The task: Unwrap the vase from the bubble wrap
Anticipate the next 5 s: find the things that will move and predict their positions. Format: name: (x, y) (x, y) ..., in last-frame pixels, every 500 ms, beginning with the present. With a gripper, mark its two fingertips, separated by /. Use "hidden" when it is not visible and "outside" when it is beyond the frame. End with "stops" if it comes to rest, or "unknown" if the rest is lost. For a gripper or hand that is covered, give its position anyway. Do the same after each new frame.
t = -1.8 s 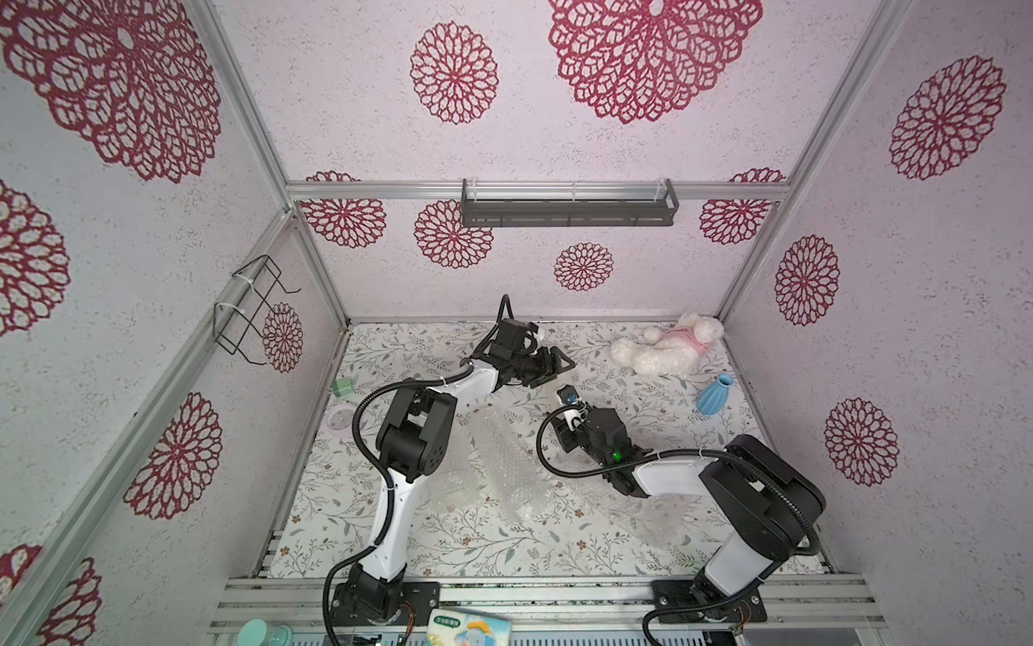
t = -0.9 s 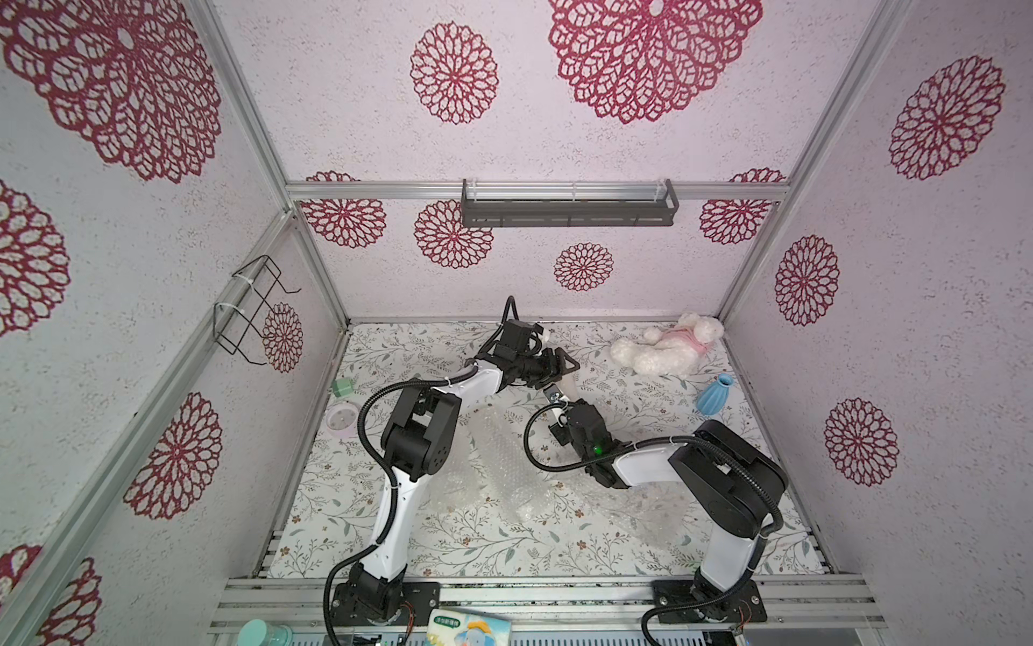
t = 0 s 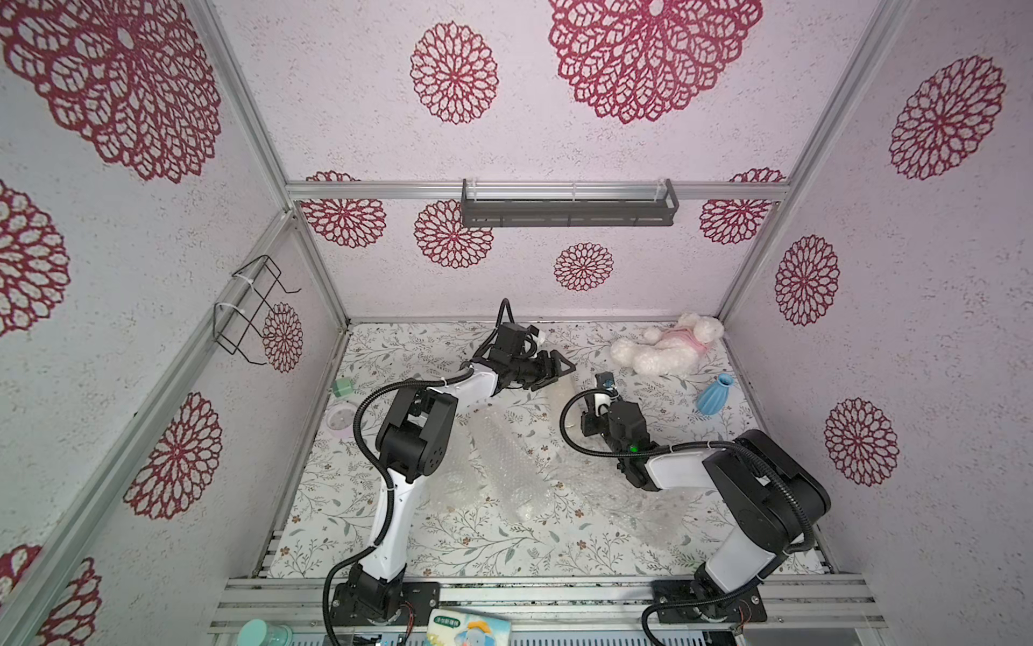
robot's left gripper: (558, 378)/(575, 368) (552, 382)/(569, 372) (547, 389)/(565, 378) (545, 391)/(566, 384) (548, 386)/(572, 381) (548, 395)/(571, 391) (539, 396)/(562, 391) (534, 397)/(556, 392) (527, 399)/(549, 393) (519, 402)/(541, 395) (509, 403)/(531, 396)

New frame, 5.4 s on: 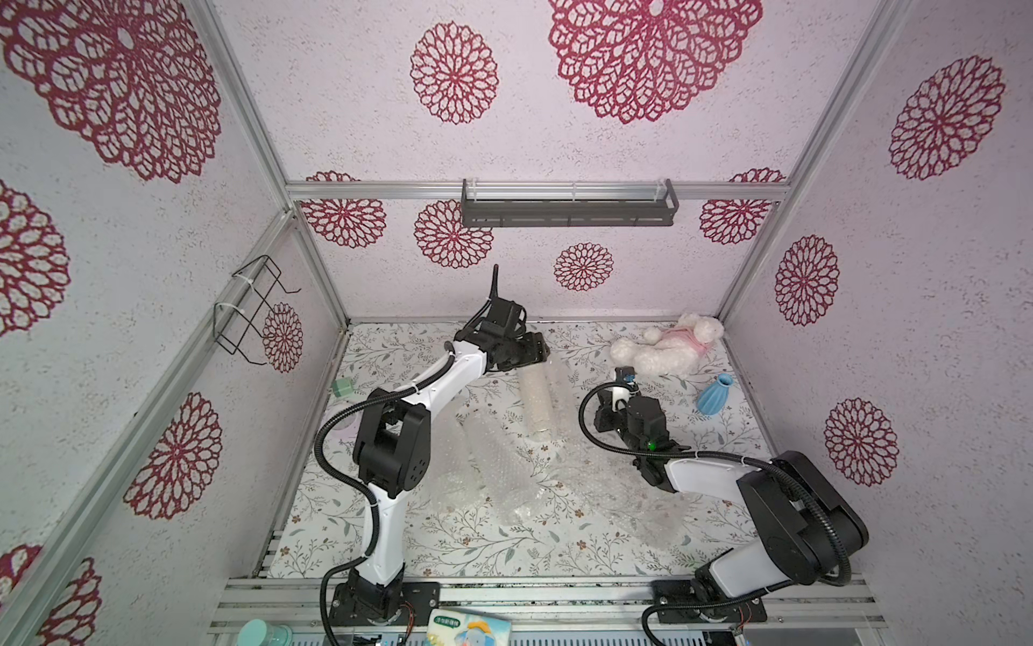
white ribbed vase: (536, 397) (534, 397) (529, 399) (520, 399) (510, 399) stops
robot's left gripper: (525, 359)/(550, 353) (529, 378)/(555, 378) (511, 391)/(538, 393) (481, 393)/(509, 392) (460, 394)/(488, 389) (499, 361)/(527, 357) (523, 385)/(550, 383) (511, 389)/(538, 388) (486, 399)/(512, 395) (479, 402)/(506, 398) (478, 402)/(504, 396)
robot's right gripper: (599, 392)/(600, 392) (600, 391)/(600, 391) (600, 389)/(601, 388) (603, 388)/(604, 387) (606, 388)/(607, 388) (606, 389)/(607, 389) (608, 389)/(609, 389) (610, 388)/(611, 388) (618, 389)/(619, 389) (617, 390)/(628, 389) (610, 385)/(626, 386)

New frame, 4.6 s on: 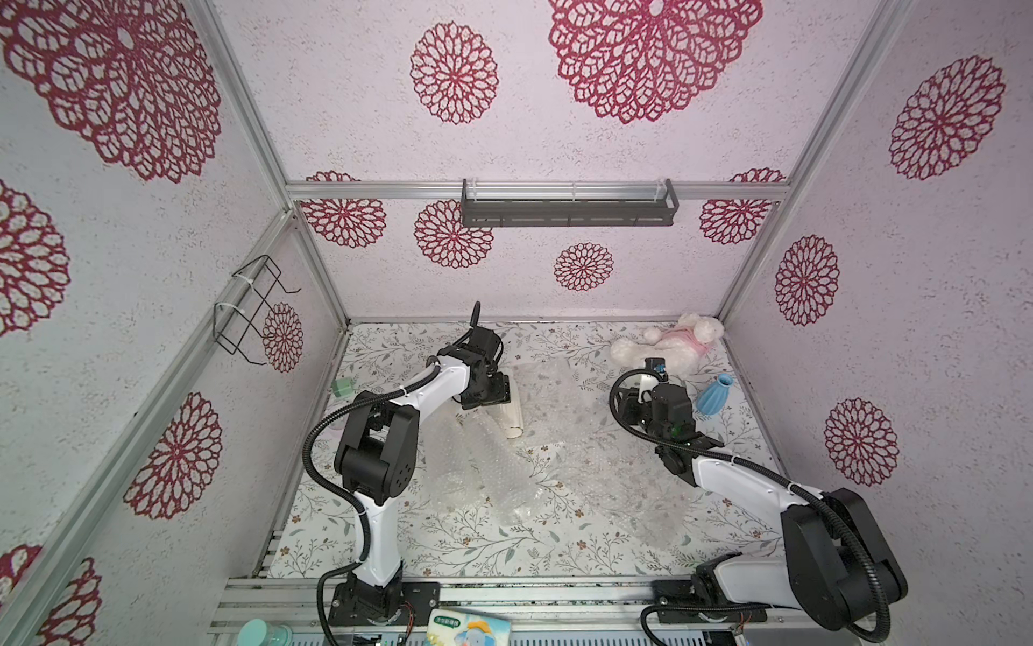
robot's left gripper: (480, 403)/(507, 398) (475, 404)/(502, 398) (465, 412)/(491, 404) (469, 415)/(493, 404) (470, 413)/(495, 401) (468, 412)/(494, 400) (468, 409)/(494, 398) (469, 409)/(495, 397) (470, 406)/(496, 394) (462, 398)/(488, 386) (435, 393)/(461, 379)
robot's right gripper: (616, 390)/(629, 390) (597, 379)/(614, 379) (522, 378)/(543, 375) (500, 374)/(523, 372) (493, 374)/(516, 372) (491, 373)/(510, 372) (494, 370)/(510, 369) (502, 350)/(519, 348) (512, 365)/(530, 360) (499, 370)/(518, 364) (488, 371)/(506, 363)

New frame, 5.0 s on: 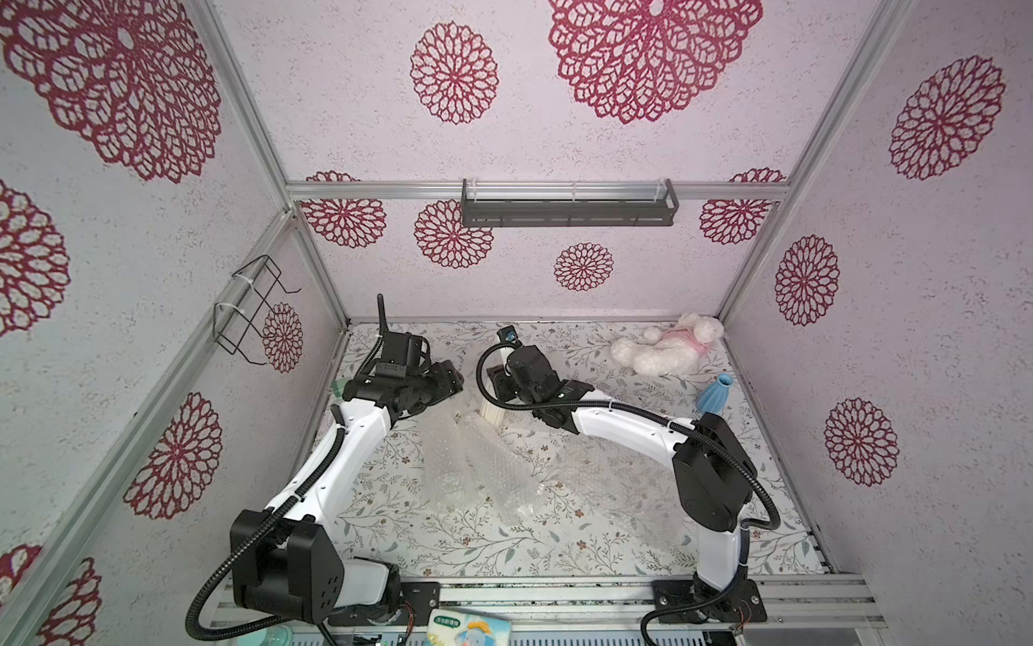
white ribbed vase: (497, 392) (492, 389) (489, 389) (489, 390) (492, 391) (498, 393) (519, 395) (583, 389) (621, 388) (623, 376) (605, 357)
robot's left gripper: (436, 393)/(463, 379) (429, 394)/(456, 379) (430, 396)/(456, 381) (430, 399)/(455, 384) (431, 398)/(456, 383) (432, 400)/(457, 384) (434, 398)/(458, 383) (438, 401)/(467, 384) (457, 370)/(494, 363) (450, 384)/(488, 379) (444, 382)/(481, 376)
robot's right gripper: (488, 371)/(507, 363) (480, 374)/(498, 365) (474, 372)/(495, 362) (465, 369)/(488, 360) (469, 378)/(493, 369) (478, 374)/(493, 368) (494, 376)/(511, 369) (570, 357)/(589, 354) (622, 354)/(641, 355) (624, 347)/(642, 349) (605, 325)/(621, 326)

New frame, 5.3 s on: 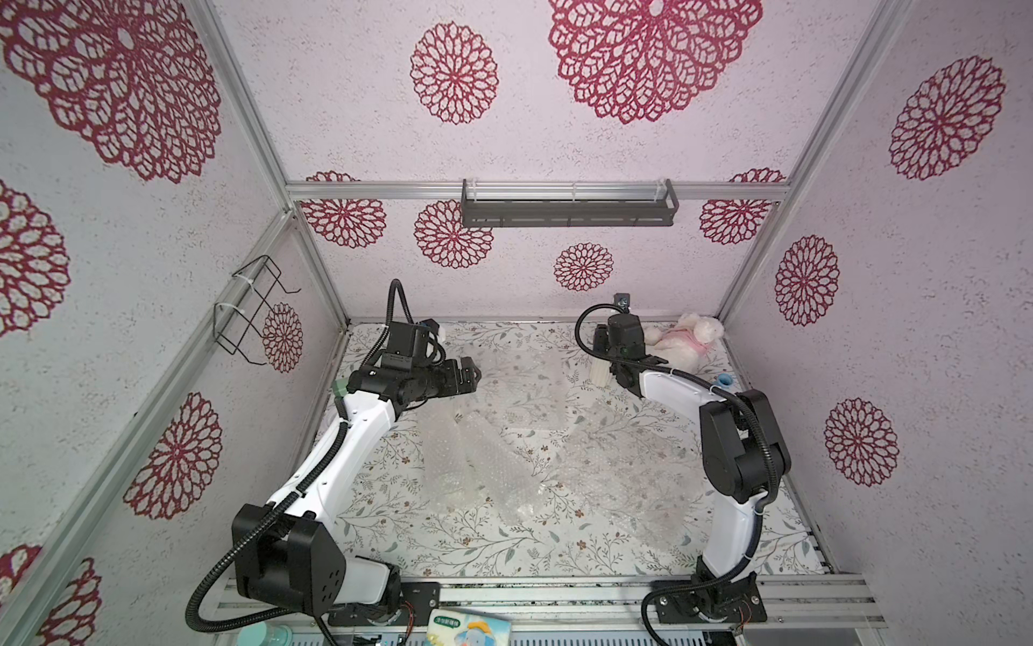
robot's left gripper: (443, 381)/(480, 375) (442, 381)/(479, 374) (436, 383)/(473, 372) (428, 414)/(465, 398) (438, 433)/(476, 418) (440, 435)/(478, 426) (426, 450)/(465, 445) (406, 460)/(444, 448) (411, 452)/(452, 435) (435, 440)/(475, 424) (457, 444)/(494, 425)
robot's right gripper: (602, 326)/(619, 326) (595, 314)/(624, 315) (576, 326)/(610, 322) (535, 419)/(561, 410) (531, 438)/(555, 429) (529, 436)/(550, 430) (508, 444)/(528, 436) (491, 462)/(511, 451) (506, 473)/(526, 462) (517, 470)/(538, 459) (514, 472)/(533, 456)

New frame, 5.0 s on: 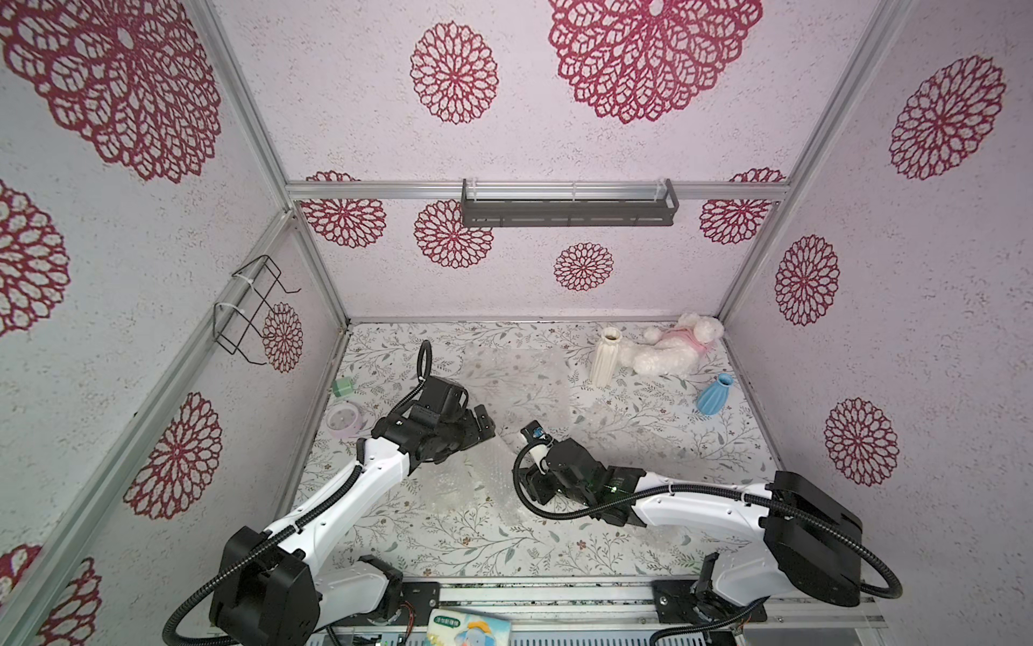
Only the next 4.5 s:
robot's left gripper: (457, 444)/(494, 425) (468, 449)/(502, 429) (491, 433)/(524, 417) (492, 429)/(527, 414) (456, 414)/(491, 397) (439, 413)/(473, 396) (434, 421)/(466, 402) stops
robot's right gripper: (514, 472)/(533, 456) (519, 468)/(537, 455) (516, 484)/(533, 471) (527, 470)/(545, 459) (517, 468)/(535, 457) (479, 482)/(497, 470) (483, 487)/(495, 480) (488, 488)/(499, 483) (497, 486)/(498, 486) (509, 480)/(510, 480)

